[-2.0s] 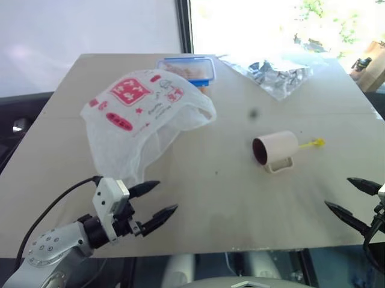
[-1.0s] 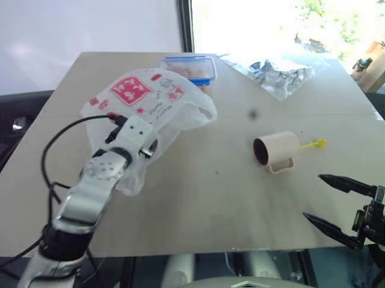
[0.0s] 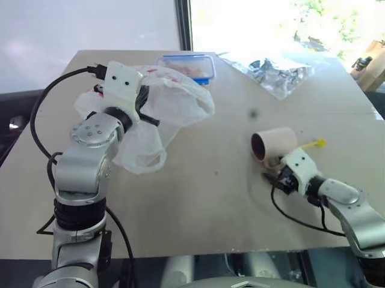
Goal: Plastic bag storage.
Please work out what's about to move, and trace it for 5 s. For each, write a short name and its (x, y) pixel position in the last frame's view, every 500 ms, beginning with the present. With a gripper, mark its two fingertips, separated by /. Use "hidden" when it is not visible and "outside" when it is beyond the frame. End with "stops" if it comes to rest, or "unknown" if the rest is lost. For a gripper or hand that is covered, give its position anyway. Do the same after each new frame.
white plastic bag with red print: (144, 113) (144, 113) (150, 117) (146, 123) (147, 123) (149, 122) (145, 122) stops
pale pink mug: (274, 146) (269, 149) (167, 145) (169, 148) (163, 139) (156, 131) stops
small yellow plastic stick: (313, 144) (311, 143) (312, 142) (310, 141) (312, 142) (314, 142) (308, 140) (306, 132) (307, 121) (298, 121) (283, 125)
left gripper: (140, 86)/(148, 86) (150, 85)/(156, 86) (170, 79)/(174, 80) (150, 106)/(154, 107) (152, 107)/(156, 109) (154, 109)/(158, 110) (161, 108)/(165, 109) (162, 108)/(166, 109) (158, 110)/(162, 111) (159, 107)/(163, 108) (156, 102)/(160, 103)
right gripper: (279, 158)/(262, 174) (260, 160)/(256, 163) (176, 142)/(174, 146) (167, 113)/(164, 133) (189, 112)/(180, 134) (212, 111)/(197, 135) (276, 117)/(259, 139) (322, 126)/(312, 135) (311, 125)/(303, 133) (301, 123)/(288, 133) (287, 128)/(279, 135)

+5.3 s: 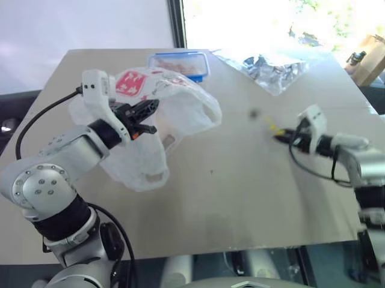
small yellow plastic stick: (274, 127) (212, 131) (168, 122) (205, 148) (218, 162) (225, 161) (270, 166) (188, 114) hidden hidden hidden
left gripper: (155, 100)/(159, 101) (150, 97)/(155, 99) (147, 99)/(152, 100) (149, 98)/(153, 99) (148, 98)/(152, 99) (146, 96)/(150, 98) (146, 94)/(150, 95) (152, 96)/(156, 97) (152, 92)/(156, 93) (154, 97)/(158, 98) (136, 137)/(141, 139)
right gripper: (279, 130)/(273, 136) (230, 131)/(223, 142) (205, 116)/(194, 134) (218, 123)/(206, 143) (228, 143)/(216, 166) (226, 155)/(220, 164) (270, 165)/(266, 170) (210, 93)/(201, 109) (215, 95)/(203, 110) (215, 108)/(209, 114) (215, 105)/(212, 104)

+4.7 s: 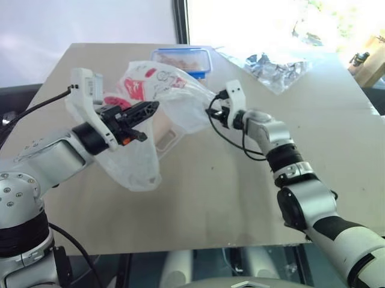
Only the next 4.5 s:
white plastic bag with red print: (144, 120) (149, 125) (149, 122) (148, 119) (189, 53) (239, 85) (232, 139) (263, 153) stops
pale pink mug: (158, 128) (168, 132) (168, 131) (167, 131) (208, 96) (232, 120) (239, 151) (248, 163) stops
left gripper: (155, 101)/(159, 103) (124, 161)/(128, 163) (146, 165)/(150, 167) (177, 150)/(180, 151) (63, 0)/(69, 0) (161, 7)/(166, 8) (182, 146)/(186, 148) (152, 161)/(170, 175) (161, 151)/(180, 163) (166, 148)/(183, 159)
right gripper: (208, 110)/(205, 111) (219, 102)/(217, 100) (219, 101)/(216, 99) (220, 101)/(217, 100) (310, 0)/(307, 0) (331, 25)/(328, 30) (304, 144)/(280, 162) (361, 159)/(341, 190) (359, 143)/(341, 175) (350, 146)/(330, 175)

